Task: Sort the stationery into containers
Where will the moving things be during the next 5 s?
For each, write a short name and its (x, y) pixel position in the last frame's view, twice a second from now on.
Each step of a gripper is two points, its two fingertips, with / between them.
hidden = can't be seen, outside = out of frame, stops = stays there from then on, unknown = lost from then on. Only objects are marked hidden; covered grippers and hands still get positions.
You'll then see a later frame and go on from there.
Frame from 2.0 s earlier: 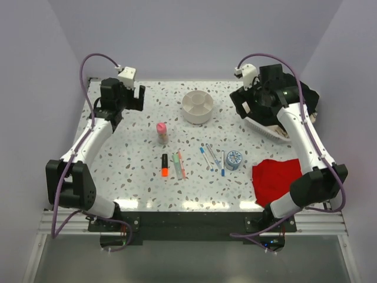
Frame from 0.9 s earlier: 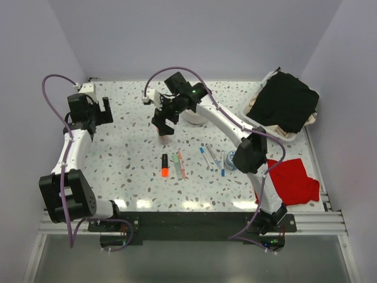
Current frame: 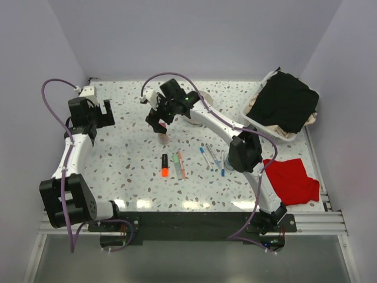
pink-capped bottle: (162, 133) (163, 133) (165, 133) (176, 111) (194, 87) (206, 78) (210, 84) (211, 88) (211, 92) (211, 95) (211, 95)
round white organizer: (197, 107) (197, 107) (197, 107) (197, 107) (210, 101) stops
robot's left gripper: (91, 119)/(112, 116) (91, 119)/(112, 116) (93, 120)/(113, 117) (97, 120)/(117, 117) (113, 115)/(132, 114) (117, 114)/(136, 114) (120, 115)/(138, 115) (120, 116)/(138, 116) (121, 115)/(139, 116) (124, 114)/(143, 115) (152, 118)/(163, 133)
robot's right gripper: (155, 131)/(161, 115) (158, 135)/(164, 119) (161, 131)/(163, 125) (168, 116)/(171, 109) (193, 85)/(198, 79) (202, 75)/(209, 70) (211, 76)/(218, 70) (210, 84)/(216, 79) (208, 89)/(215, 84) (208, 91)/(219, 83) (216, 145)/(224, 135)

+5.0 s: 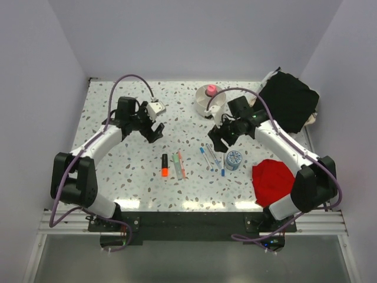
pale green highlighter: (177, 166) (177, 166) (177, 166) (177, 166) (177, 166) (178, 166) (181, 156) (192, 104) (209, 78) (218, 72) (218, 82)
thin orange pen: (182, 165) (182, 165) (182, 165) (183, 165) (185, 165) stops
robot's left gripper: (152, 120)/(163, 135) (112, 131)/(128, 130) (107, 126)/(125, 124) (103, 129)/(123, 128) (103, 130)/(123, 128) (104, 130)/(123, 129) (104, 125)/(123, 124) (124, 103)/(142, 108) (148, 95)/(164, 104) stops
robot's right gripper: (215, 149)/(222, 138) (185, 137)/(193, 132) (176, 150)/(182, 148) (169, 155)/(176, 153) (172, 157)/(180, 154) (172, 158)/(177, 155) (175, 154)/(177, 153) (196, 82)/(199, 81) (210, 62)/(213, 61) (219, 59)/(222, 59) (218, 68)/(220, 68)

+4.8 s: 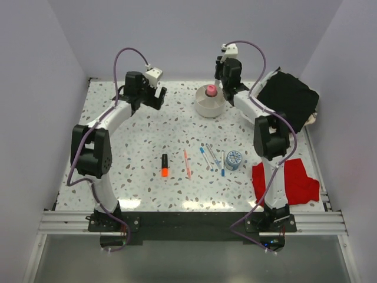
pale green highlighter: (217, 79) (219, 90) hidden (219, 93) stops
black highlighter with orange cap: (165, 165) (165, 165) (165, 165) (165, 165) hidden hidden hidden hidden (161, 127) (179, 93) (204, 64)
robot's left gripper: (147, 93)/(163, 102) (147, 93)/(163, 102) (141, 105)/(157, 114) (107, 119)/(126, 121) (105, 129)/(125, 131) (105, 132)/(125, 132) (105, 133)/(125, 133) (105, 134)/(125, 134) (105, 133)/(125, 133) (121, 105)/(139, 114) (136, 104)/(152, 112)
robot's right gripper: (218, 66)/(221, 66) (215, 70)/(223, 70) (210, 69)/(220, 66) (177, 144)/(171, 133) (174, 164)/(162, 159) (175, 172)/(163, 170) (169, 172)/(159, 170) (169, 173)/(161, 172) (159, 163)/(155, 162) (191, 72)/(194, 69) (198, 63)/(202, 62)

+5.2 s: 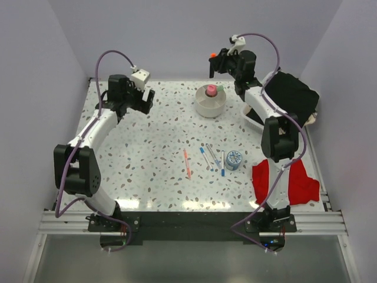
black highlighter with orange cap: (212, 65) (214, 71) (214, 74) (214, 79) (214, 85) (217, 88) (224, 87) (224, 87) (224, 87) (224, 84) (225, 76)
robot's left gripper: (136, 96)/(153, 105) (140, 97)/(157, 107) (138, 97)/(155, 108) (138, 97)/(155, 108) (138, 97)/(155, 108) (139, 97)/(156, 107) (143, 99)/(159, 109) (147, 98)/(163, 107) (148, 99)/(164, 107) stops
robot's right gripper: (210, 59)/(213, 59) (213, 66)/(216, 66) (213, 68)/(216, 67) (213, 72)/(216, 71) (211, 76)/(217, 75) (213, 73)/(219, 72) (219, 59)/(225, 57) (222, 75)/(226, 75) (220, 80)/(224, 80) (220, 86)/(225, 86) (221, 86)/(225, 86)

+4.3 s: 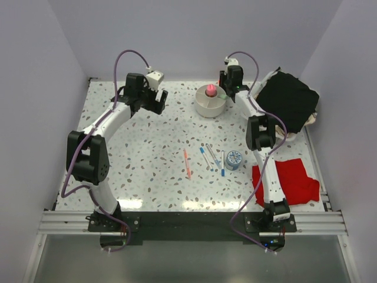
black highlighter with orange cap: (224, 87) (225, 79) (226, 71) (226, 62) (225, 64) (217, 74) (210, 78) (209, 78) (209, 80) (209, 80) (210, 74)
robot's left gripper: (148, 99)/(164, 107) (150, 100)/(166, 107) (151, 98)/(168, 105) (160, 95)/(175, 103) (176, 58)/(186, 62) (201, 57)/(210, 62) (200, 63)/(206, 66) (202, 65)/(204, 66) (202, 69)/(204, 70) (202, 70)/(204, 70) (203, 73)/(204, 73)
robot's right gripper: (220, 85)/(225, 85) (220, 86)/(225, 86) (221, 79)/(225, 79) (225, 52)/(229, 52) (223, 67)/(227, 67) (211, 73)/(214, 71) (206, 75)/(210, 72) (206, 76)/(209, 73) (205, 78)/(208, 74) stops

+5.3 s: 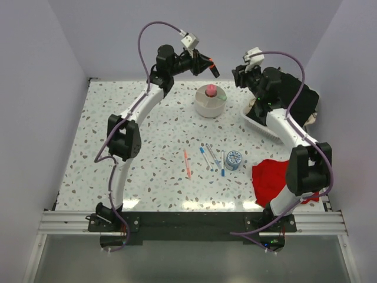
black highlighter with orange cap: (213, 68) (224, 82) (219, 83) (219, 89) (219, 96) stops
white marker with light blue cap: (207, 159) (207, 159) (207, 159) (207, 159) (207, 159) (207, 159) (207, 159) (207, 159) (208, 159) (216, 119) (217, 79)
robot's left gripper: (212, 61)/(214, 62) (226, 76)/(227, 79) (221, 76)/(223, 79) (220, 81)/(223, 85) (214, 74)/(222, 86) (144, 70)/(162, 77) (126, 110)/(143, 112) (122, 111)/(140, 112) (121, 110)/(138, 111) (130, 103)/(146, 105) (138, 99)/(152, 103)
robot's right gripper: (232, 71)/(241, 67) (249, 81)/(258, 79) (249, 86)/(257, 84) (248, 89)/(256, 88) (240, 92)/(252, 89) (205, 129)/(212, 122) (198, 149)/(205, 143) (199, 149)/(204, 146) (201, 151)/(201, 151) (202, 99)/(202, 99) (215, 67)/(215, 67)

